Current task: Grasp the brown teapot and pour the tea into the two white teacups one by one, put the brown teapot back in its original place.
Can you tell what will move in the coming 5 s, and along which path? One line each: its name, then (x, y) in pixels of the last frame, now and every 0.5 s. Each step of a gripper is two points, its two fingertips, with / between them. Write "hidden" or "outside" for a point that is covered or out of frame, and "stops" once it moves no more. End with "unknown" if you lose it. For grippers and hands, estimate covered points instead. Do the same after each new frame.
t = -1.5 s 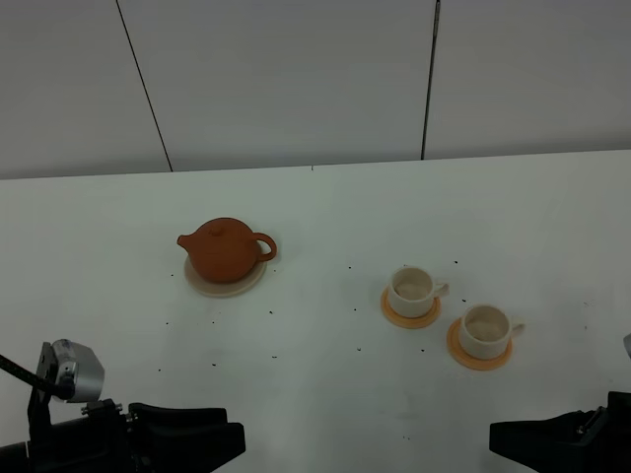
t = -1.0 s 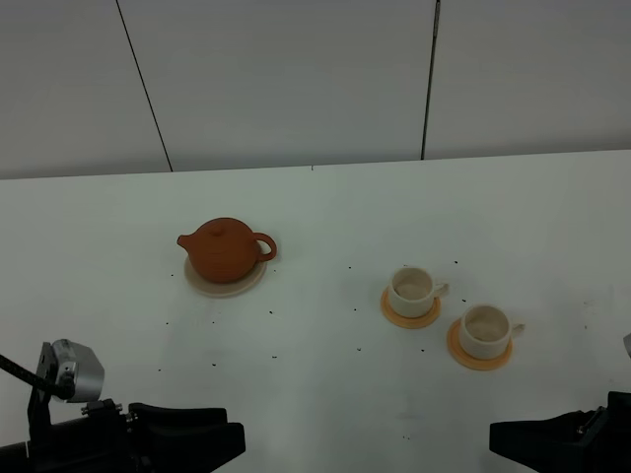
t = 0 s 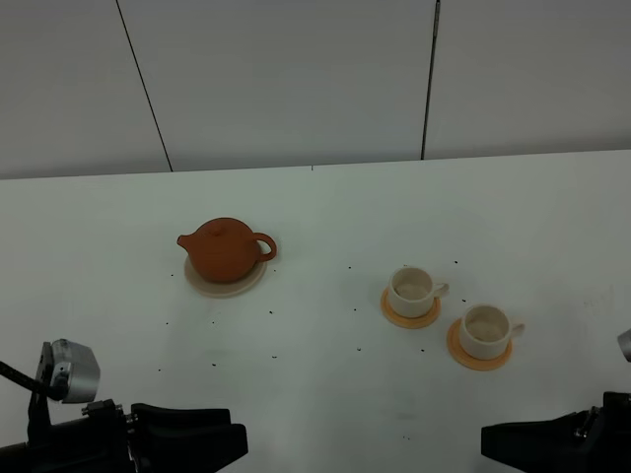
left gripper: (246, 440)/(229, 421) (247, 440)/(231, 422) (248, 441)/(234, 423) (248, 441)/(234, 423) (250, 406)/(237, 389) (244, 324)/(229, 310) (204, 224)/(184, 214) (228, 212)/(218, 208) (245, 231)/(233, 222) (263, 250)/(249, 236) (270, 250)/(255, 237)

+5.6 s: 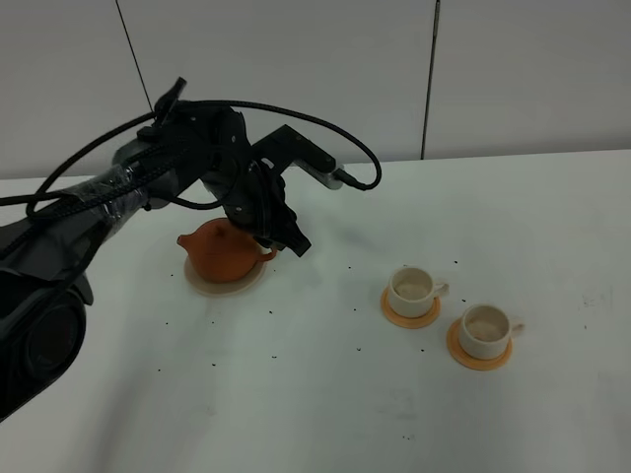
brown teapot: (225, 250) (225, 250) (225, 251) (222, 252) (219, 252) (215, 250) (211, 248) stops
left gripper: (275, 247)/(260, 236) (276, 254)/(261, 241) (271, 270)/(254, 255) (257, 282)/(241, 265) (247, 286)/(230, 269) (241, 285)/(224, 270) (235, 285)/(217, 270) (229, 276)/(208, 264) (224, 261)/(197, 255) (212, 257)/(184, 252) (169, 272)/(139, 267)

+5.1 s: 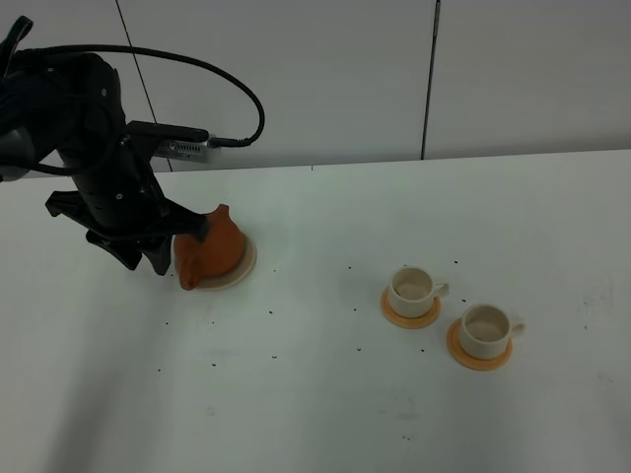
brown teapot: (210, 245) (210, 245) (210, 245) (210, 245) (211, 245) (211, 245) (212, 245) (213, 244) (215, 241) (217, 239) (218, 235)
left gripper: (162, 275)/(132, 269) (170, 274)/(142, 269) (179, 274)/(153, 268) (187, 273)/(162, 268) (191, 274)/(165, 269) (195, 275)/(170, 270) (199, 274)/(175, 269) (198, 274)/(179, 271) (195, 273)/(185, 271) (196, 270)/(186, 267) (197, 266)/(187, 263)

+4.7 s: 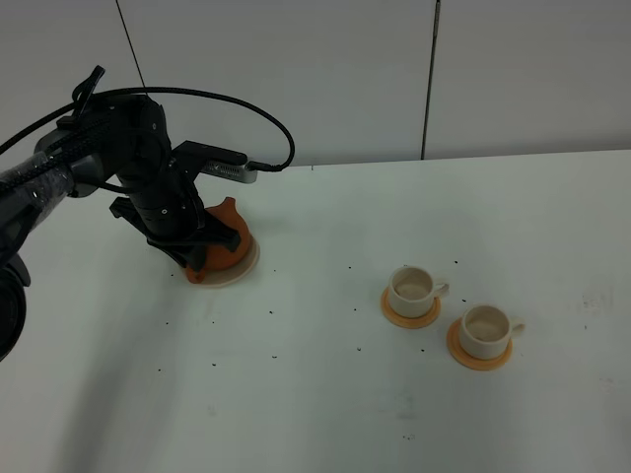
brown teapot: (217, 238) (219, 232) (220, 229) (257, 211) (326, 222) (386, 241) (434, 254) (453, 268) (458, 257) stops
left gripper: (196, 270)/(186, 267) (198, 263)/(188, 260) (197, 260)/(187, 257) (224, 240)/(215, 235) (284, 246)/(278, 240) (342, 261)/(336, 254) (387, 266)/(384, 258) (406, 275)/(404, 267) (412, 260)/(410, 252) (411, 255)/(411, 248) (412, 250)/(413, 242)

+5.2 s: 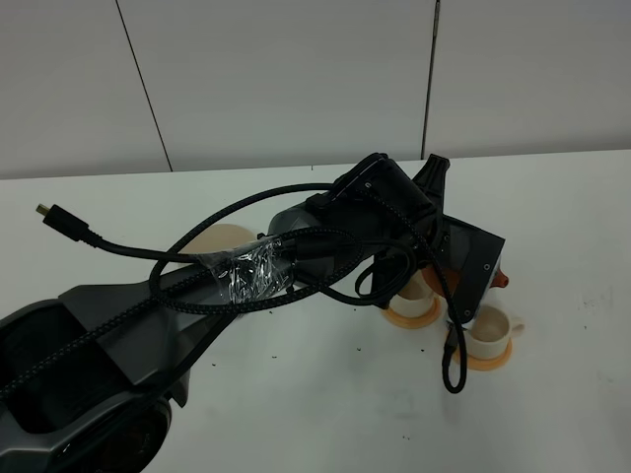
left gripper: (413, 247)/(414, 239) (422, 239)/(424, 232) (424, 238)/(426, 230) (426, 236)/(429, 228) (428, 233)/(431, 226) (426, 230)/(430, 223) (428, 235)/(432, 228) (419, 237)/(423, 230) (425, 237)/(430, 231) (429, 236)/(434, 230) (435, 233)/(440, 227)

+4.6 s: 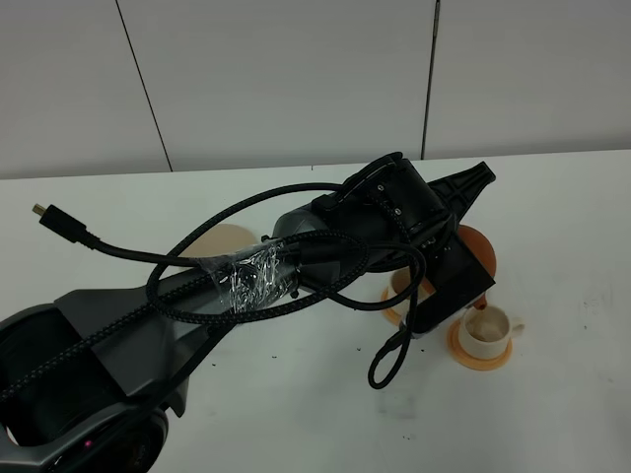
brown teapot: (457, 263) (464, 260) (467, 259) (467, 260) (467, 261) (467, 261) (468, 261) (469, 261) (470, 260) (472, 260) (475, 261)
left gripper: (430, 236)/(435, 230) (437, 232)/(442, 226) (442, 230)/(447, 224) (443, 230)/(448, 225) (444, 230)/(450, 225) (445, 230)/(451, 226) (447, 230)/(453, 226) (448, 229)/(454, 225) (449, 228)/(455, 224) (452, 229)/(457, 225) (456, 229)/(461, 225)

